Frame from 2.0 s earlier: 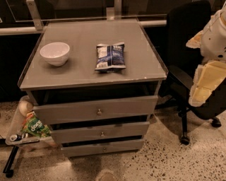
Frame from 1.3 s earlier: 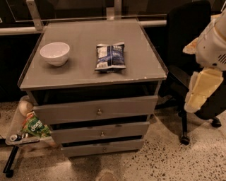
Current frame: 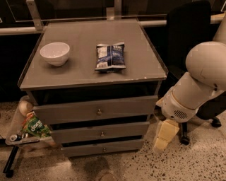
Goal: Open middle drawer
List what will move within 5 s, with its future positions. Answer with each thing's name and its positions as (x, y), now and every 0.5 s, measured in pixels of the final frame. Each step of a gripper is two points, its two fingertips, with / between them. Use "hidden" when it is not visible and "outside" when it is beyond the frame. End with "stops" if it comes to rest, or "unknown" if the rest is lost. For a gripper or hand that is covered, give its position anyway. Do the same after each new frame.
robot gripper: (156, 104)/(157, 151) (149, 110)/(148, 155) (145, 114)/(142, 157) (141, 117)/(137, 159) (135, 120)/(131, 161) (131, 121)/(127, 161) (129, 121)/(123, 161) (128, 123)/(121, 159) (127, 126)/(120, 158) (128, 126)/(120, 158) (130, 127)/(120, 158)

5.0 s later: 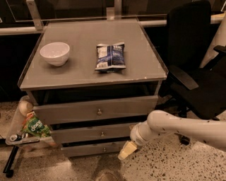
grey drawer with metal knob: (100, 129) (100, 129) (100, 129) (100, 129) (100, 129) (100, 129) (100, 129) (100, 130) (100, 131) (100, 133) (100, 136)
robot gripper: (130, 127)/(120, 158) (132, 123)/(122, 154) (133, 121)/(123, 151) (134, 120)/(124, 150) (135, 119)/(125, 147) (134, 120)/(125, 148) (134, 121)/(124, 148) (134, 121)/(124, 149) (135, 123)/(125, 151) (135, 128)/(125, 157) (135, 134)/(124, 163)

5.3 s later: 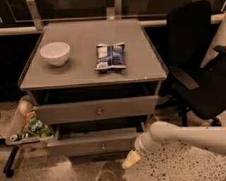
grey drawer with metal knob: (100, 137) (100, 137) (100, 137) (100, 137) (100, 137) (100, 138) (100, 140) (100, 141) (100, 144) (100, 146) (100, 146)
robot gripper: (136, 138)/(124, 167) (138, 132)/(126, 164) (137, 129)/(125, 161) (135, 128)/(124, 158) (133, 131)/(123, 160) (133, 133)/(122, 163) (134, 136)/(123, 167) (136, 139)/(125, 171) (137, 143)/(127, 176) (139, 149)/(129, 180) (142, 158)/(131, 180)

